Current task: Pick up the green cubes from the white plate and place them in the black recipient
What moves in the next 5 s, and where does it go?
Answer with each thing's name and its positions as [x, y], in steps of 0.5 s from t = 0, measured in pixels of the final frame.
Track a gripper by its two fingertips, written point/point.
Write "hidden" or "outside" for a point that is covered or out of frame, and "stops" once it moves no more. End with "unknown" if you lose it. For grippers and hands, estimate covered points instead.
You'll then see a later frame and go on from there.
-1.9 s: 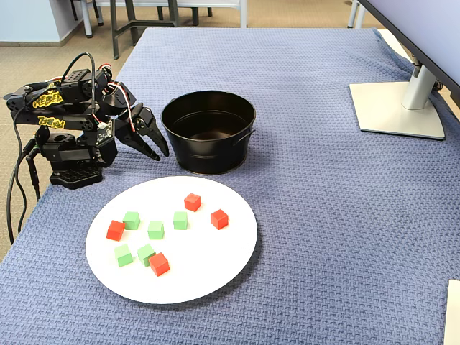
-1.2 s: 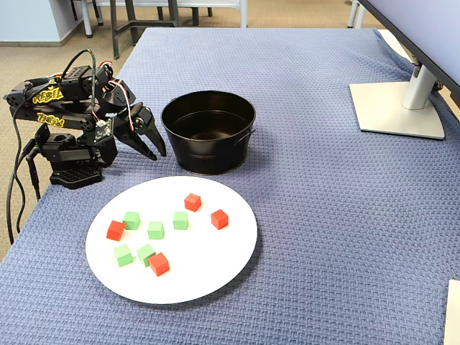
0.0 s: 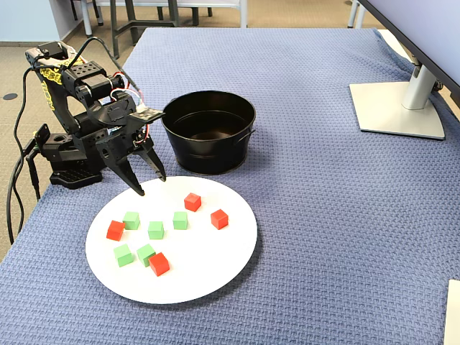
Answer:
green cube: [132, 221] [132, 221] [132, 221] [132, 221] [133, 222] [129, 220] [147, 183] [179, 148] [206, 123] hidden hidden
black robot gripper: [143, 195]/[165, 180] [134, 206]/[151, 190] [129, 221]/[145, 201] [130, 227]/[143, 211] [130, 233]/[141, 221] [128, 230]/[138, 219] [142, 190]/[157, 182] [171, 146]/[188, 135] [193, 120]/[211, 106] [173, 155]/[199, 143] [154, 183]/[184, 176]

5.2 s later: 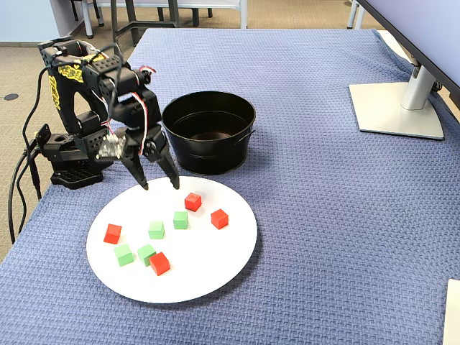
green cube: [156, 230] [156, 230] [156, 230] [154, 230] [152, 229] [156, 194] [175, 118] [207, 116] [227, 133] stops
black robot gripper: [147, 189]/[177, 188] [139, 216]/[167, 219] [142, 221]/[171, 222] [142, 224]/[167, 225] [142, 227]/[163, 229] [148, 194]/[166, 194] [167, 119]/[185, 115] [179, 127]/[199, 121] [161, 178]/[187, 175] [162, 211]/[198, 207] [163, 220]/[198, 214]

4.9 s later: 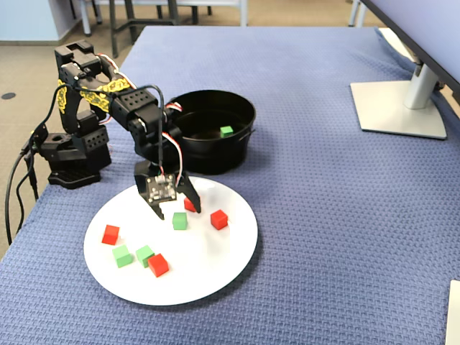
green cube: [180, 221] [180, 221] [175, 220] [173, 140] [191, 120] [195, 134] stops
black robot gripper: [162, 219]/[199, 212] [166, 224]/[194, 221] [167, 224]/[184, 222] [165, 142]/[183, 139] [182, 114]/[204, 101] [171, 142]/[204, 123] [147, 201]/[182, 181] [136, 234]/[170, 212] [128, 260]/[162, 238] [135, 263]/[165, 244] [141, 266]/[168, 251]

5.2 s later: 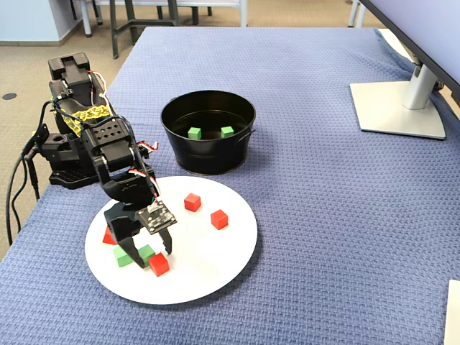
green cube: [147, 255] [148, 254] [155, 236] [178, 162] [198, 127] [206, 134] stops
black robot gripper: [143, 267]/[170, 254] [144, 264]/[164, 252] [147, 243]/[166, 236] [169, 167]/[188, 159] [184, 119]/[210, 104] [169, 141]/[203, 122] [130, 195]/[167, 176] [101, 238]/[139, 220] [107, 256]/[142, 241] [111, 263]/[142, 250] [111, 263]/[128, 255]

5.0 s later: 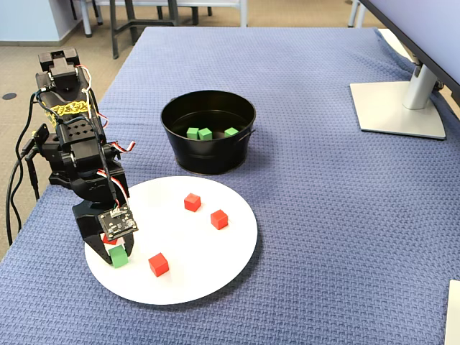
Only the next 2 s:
green cube: [119, 257] [143, 215] [184, 139] [205, 106] hidden
black robot gripper: [111, 263]/[128, 255] [134, 220]/[153, 213] [175, 142]/[193, 133] [187, 114]/[202, 104] [163, 132]/[174, 124]

